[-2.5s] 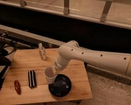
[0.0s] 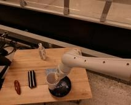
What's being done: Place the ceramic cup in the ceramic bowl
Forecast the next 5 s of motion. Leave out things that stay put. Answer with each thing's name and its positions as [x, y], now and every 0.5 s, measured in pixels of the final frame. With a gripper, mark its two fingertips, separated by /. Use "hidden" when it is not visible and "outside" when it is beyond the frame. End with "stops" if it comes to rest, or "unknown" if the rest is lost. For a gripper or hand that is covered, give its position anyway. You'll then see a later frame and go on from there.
white cup: [53, 81] [56, 78] [57, 78] [57, 78] [57, 78] [57, 78] [56, 78] [56, 78] stops
robot's right gripper: [57, 79]/[58, 79] [61, 77]/[62, 77] [63, 77]/[64, 77] [63, 77]/[64, 78] [63, 77]/[64, 77] [62, 77]/[63, 77] [62, 77]/[63, 77] [62, 77]/[63, 77] stops

